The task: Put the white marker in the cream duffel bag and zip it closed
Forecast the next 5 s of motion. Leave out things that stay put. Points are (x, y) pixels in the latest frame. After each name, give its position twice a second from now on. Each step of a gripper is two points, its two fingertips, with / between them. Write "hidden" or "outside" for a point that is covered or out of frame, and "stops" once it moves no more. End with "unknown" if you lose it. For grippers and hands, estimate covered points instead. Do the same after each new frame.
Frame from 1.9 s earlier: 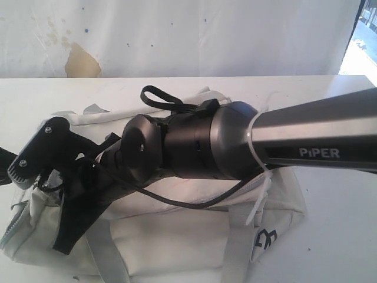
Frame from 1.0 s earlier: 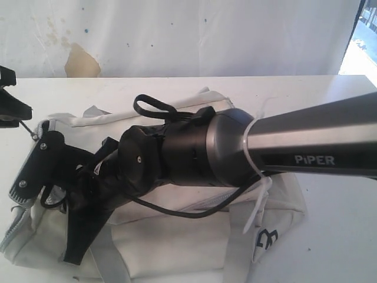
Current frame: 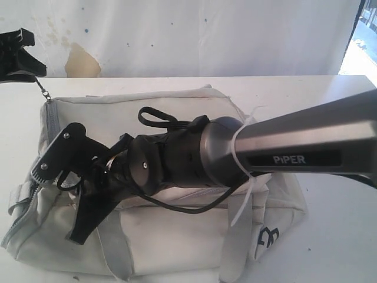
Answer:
robot's left gripper: (37, 76)/(47, 71) (27, 85)/(60, 72) outside/(28, 70) outside/(19, 97) outside/(19, 77) outside outside outside outside outside outside
robot's right gripper: (80, 193)/(81, 191) (84, 193)/(86, 191) (59, 193)/(92, 165) (118, 150)/(156, 142) (246, 134)/(264, 133) (321, 126)/(326, 126) (354, 123)/(354, 123) (374, 89)/(374, 89) outside outside outside

